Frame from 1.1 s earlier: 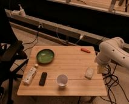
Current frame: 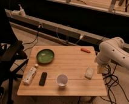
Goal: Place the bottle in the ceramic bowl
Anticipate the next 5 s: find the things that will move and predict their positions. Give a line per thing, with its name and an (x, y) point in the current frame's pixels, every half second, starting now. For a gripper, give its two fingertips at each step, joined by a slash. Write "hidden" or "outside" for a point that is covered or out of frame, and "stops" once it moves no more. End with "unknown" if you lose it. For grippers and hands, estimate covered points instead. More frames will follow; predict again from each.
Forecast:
robot's right gripper: (99, 74)/(96, 62) (99, 74)/(96, 62) (98, 73)/(96, 63) (102, 72)/(100, 63) (100, 72)/(97, 61) (94, 73)/(87, 59) (79, 70)/(70, 60) (74, 69)/(68, 62) (77, 69)/(71, 62) (76, 67)/(66, 57) (66, 62)/(56, 53)

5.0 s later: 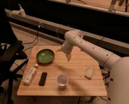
robot's right gripper: (66, 62)/(56, 53) (57, 61)/(51, 56) (59, 60)/(52, 56) (59, 60)/(52, 56) (58, 61)/(48, 55) (52, 63)/(40, 58) (41, 67)/(29, 63) (39, 67)/(32, 64) (38, 68)/(30, 66) (40, 71)/(27, 66) (36, 75)/(23, 70)

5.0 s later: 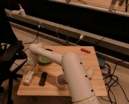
white plastic bottle: (30, 75) (31, 74) (31, 72) (32, 71) (32, 70) (33, 68) (33, 67) (34, 65) (34, 64) (34, 63) (35, 61)
robot's right gripper: (36, 75)/(23, 70) (35, 73)/(28, 70) (33, 75)/(26, 72) (33, 75)/(26, 73) (35, 74)/(28, 72) (32, 75)/(25, 72) (34, 75)/(27, 73) (30, 73)/(29, 73) (30, 67)/(29, 67) (35, 60)/(34, 60) (39, 61)/(34, 59)

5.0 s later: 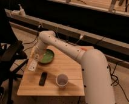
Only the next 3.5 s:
white plastic bottle: (35, 61) (37, 60) (39, 58) (40, 56) (41, 55) (40, 55) (41, 55) (41, 54)
robot's right gripper: (39, 61)/(34, 59) (38, 59)/(34, 57) (38, 57)/(37, 56) (43, 52)/(42, 51) (45, 54)/(41, 51) (48, 55)/(42, 50) (44, 53)/(42, 51) (49, 54)/(43, 48)

